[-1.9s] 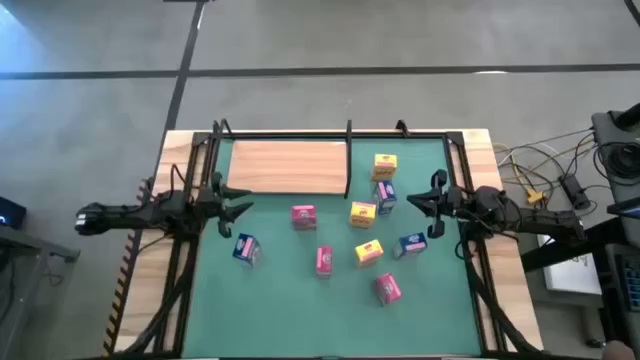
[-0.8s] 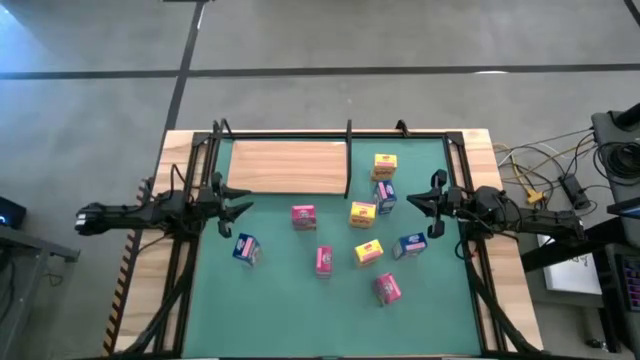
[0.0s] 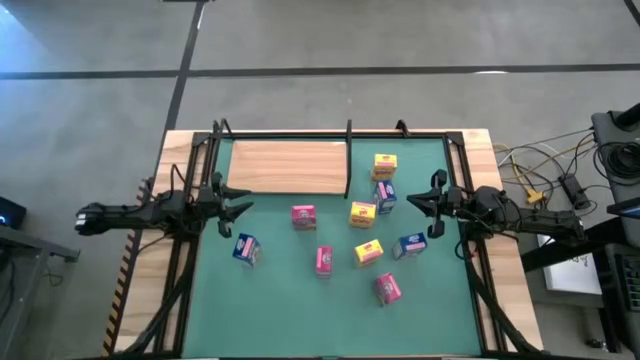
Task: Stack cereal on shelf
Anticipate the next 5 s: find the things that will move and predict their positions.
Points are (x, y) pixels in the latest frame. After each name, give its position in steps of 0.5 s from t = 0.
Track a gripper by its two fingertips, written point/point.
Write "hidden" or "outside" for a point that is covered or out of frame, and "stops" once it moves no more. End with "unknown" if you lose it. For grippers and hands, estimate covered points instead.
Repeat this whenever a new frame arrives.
pink cereal box: (304, 217) (304, 217) (304, 217) (304, 217) (304, 217) (304, 217) (304, 217) (304, 217) (304, 217) (305, 211) (303, 192)
robot's left gripper: (252, 193)/(254, 202) (252, 193)/(254, 202) (229, 173)/(228, 181) (230, 168)/(229, 176) (279, 175)/(281, 185) (294, 197)/(296, 208) (301, 199)/(303, 219) (306, 203)/(307, 223) (306, 206)/(306, 221) (306, 207)/(306, 218) (305, 183)/(304, 194)
robot's right gripper: (402, 201)/(402, 201) (402, 201)/(402, 201) (411, 189)/(411, 188) (411, 174)/(411, 174) (406, 168)/(406, 167) stops

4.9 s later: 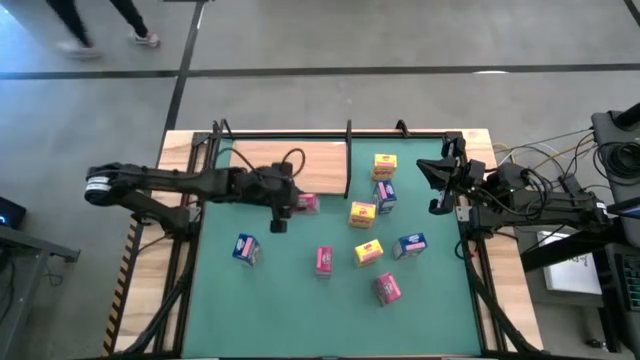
pink cereal box: (306, 204) (294, 152) (285, 141) stops
robot's left gripper: (306, 193)/(305, 205) (293, 141)/(294, 152) (286, 135)/(287, 144) (283, 129)/(285, 139) (284, 132)/(286, 143) (284, 128)/(285, 139) (280, 141)/(280, 149) (274, 148)/(274, 148) (275, 145)/(275, 145) (291, 153)/(291, 153) (293, 139)/(293, 139)

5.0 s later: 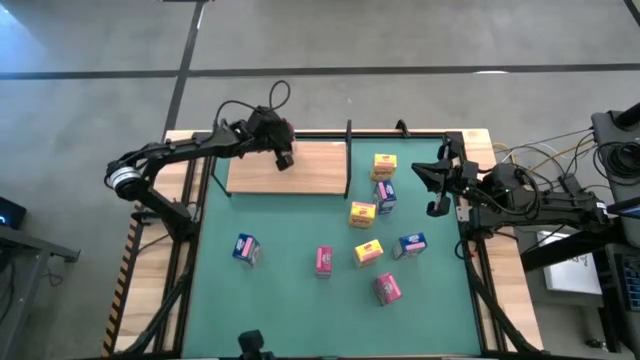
robot's left gripper: (293, 139)/(293, 139) (294, 148)/(294, 148) (285, 125)/(287, 130) (283, 119)/(286, 137) (287, 127)/(289, 142) (290, 129)/(292, 143) (294, 121)/(295, 135) (304, 156)/(302, 174) (284, 167)/(286, 186) (252, 147)/(262, 163) (247, 144)/(257, 160)
robot's right gripper: (398, 170)/(398, 169) (398, 170)/(398, 170) (398, 170)/(398, 170) (398, 170)/(398, 170) (398, 170)/(398, 170) (398, 170)/(398, 170) (398, 170)/(398, 170) (396, 172)/(396, 171) (380, 173)/(380, 173) (359, 180)/(359, 180) (361, 189)/(361, 189)

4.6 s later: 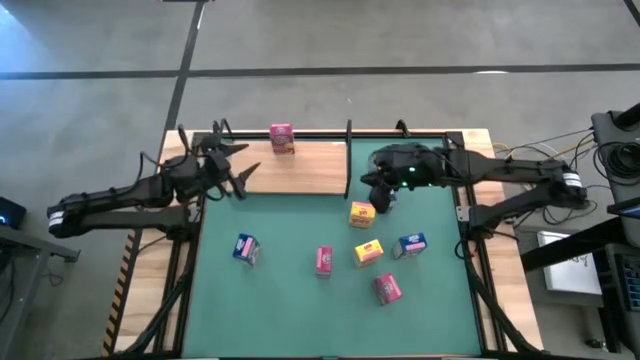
yellow cereal box: (362, 215) (362, 215) (362, 215) (362, 215) (362, 215) (362, 215) (362, 215) (355, 210) (324, 189) (306, 149) hidden
robot's right gripper: (359, 181)/(359, 181) (361, 191)/(361, 191) (360, 212)/(362, 202) (361, 218)/(363, 202) (362, 214)/(365, 199) (359, 218)/(362, 203) (359, 218)/(360, 207) (356, 213)/(357, 206) (323, 191)/(324, 183) (319, 146)/(321, 138) (325, 154)/(326, 147)

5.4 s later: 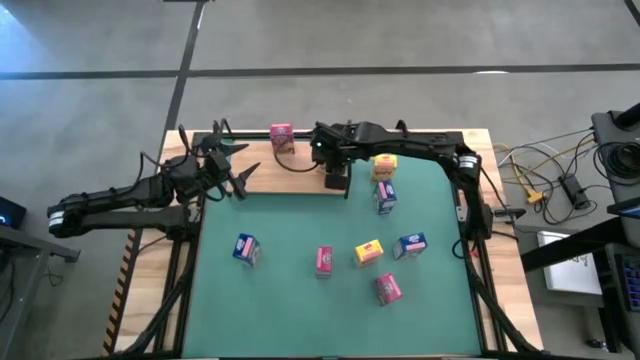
robot's left gripper: (249, 145)/(260, 161) (252, 146)/(262, 162) (255, 146)/(265, 162) (255, 146)/(265, 162) (255, 146)/(265, 162) (255, 146)/(265, 162) (255, 145)/(265, 161) (255, 145)/(265, 161) (255, 146)/(265, 162) (264, 161)/(271, 177) (277, 166)/(284, 181)
robot's right gripper: (328, 165)/(329, 158) (326, 162)/(326, 155) (328, 163)/(329, 156) (328, 164)/(329, 157) (329, 165)/(330, 158) (329, 165)/(330, 158) (329, 165)/(330, 158) (325, 165)/(327, 149) (325, 150)/(328, 134) (330, 164)/(332, 150) (333, 174)/(334, 160)

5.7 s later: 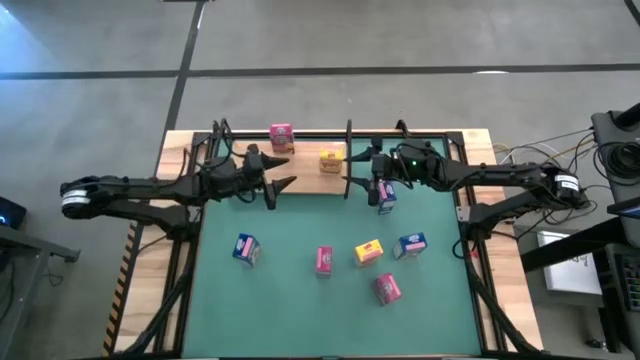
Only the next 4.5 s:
yellow cereal box: (331, 160) (331, 159) (331, 159) (331, 158) (331, 158) (331, 158) (331, 156) (332, 151) (333, 146) (331, 140)
robot's left gripper: (290, 160)/(297, 175) (309, 152)/(316, 169) (322, 142)/(329, 159) (326, 138)/(331, 158) (334, 142)/(337, 162) (331, 142)/(334, 161) (331, 141)/(334, 156) (330, 136)/(332, 149) (332, 131)/(333, 143) (331, 127)/(332, 139)
robot's right gripper: (342, 177)/(342, 162) (347, 181)/(347, 166) (362, 186)/(362, 171) (369, 189)/(368, 174) stops

